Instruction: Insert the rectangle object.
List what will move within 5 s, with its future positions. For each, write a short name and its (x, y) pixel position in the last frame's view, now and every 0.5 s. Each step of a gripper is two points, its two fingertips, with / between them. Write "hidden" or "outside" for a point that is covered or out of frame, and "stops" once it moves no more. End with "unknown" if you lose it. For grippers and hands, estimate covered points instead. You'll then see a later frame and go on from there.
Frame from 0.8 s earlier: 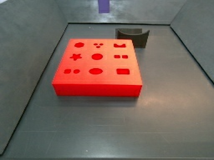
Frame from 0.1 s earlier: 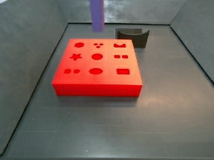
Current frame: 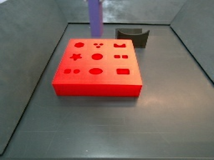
purple rectangular peg: (96, 11) (97, 20) (103, 27) (97, 25) (110, 30) (121, 37) (129, 42) (132, 47) (130, 52) (126, 57) (126, 64)
gripper: outside (104, 11)/(88, 11) (108, 22)/(95, 19) (101, 22)/(91, 16) (112, 24)/(103, 18) (124, 35)/(118, 28) (129, 41)/(126, 33) (133, 46)/(131, 39) (126, 53)/(126, 45) (124, 58)/(124, 50) (123, 65)/(123, 57)

